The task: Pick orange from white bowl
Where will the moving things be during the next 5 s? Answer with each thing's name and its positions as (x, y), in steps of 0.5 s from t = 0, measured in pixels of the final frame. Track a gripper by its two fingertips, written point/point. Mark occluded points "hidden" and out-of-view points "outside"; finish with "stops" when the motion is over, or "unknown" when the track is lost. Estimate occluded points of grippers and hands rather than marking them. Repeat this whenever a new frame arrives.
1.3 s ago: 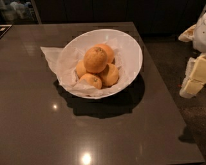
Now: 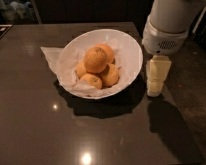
robot gripper: (154, 94)/(143, 44) (150, 91)/(141, 41) (139, 84)/(134, 37) (130, 81)/(123, 35) (124, 81)/(119, 36) (118, 78)/(116, 35) (112, 76)/(111, 38) (107, 75)/(106, 43) (103, 75)/(101, 45) (99, 74)/(97, 47) (95, 74)/(92, 49)

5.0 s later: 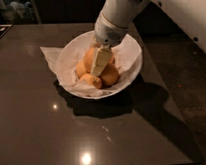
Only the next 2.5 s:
large orange: (95, 60) (95, 59) (94, 58) (94, 57) (94, 56) (97, 56)
robot gripper: (95, 74)/(92, 49) (94, 72)/(91, 48) (93, 71)/(90, 46) (92, 70)/(90, 44) (93, 69)/(91, 43) (95, 72)/(93, 43)

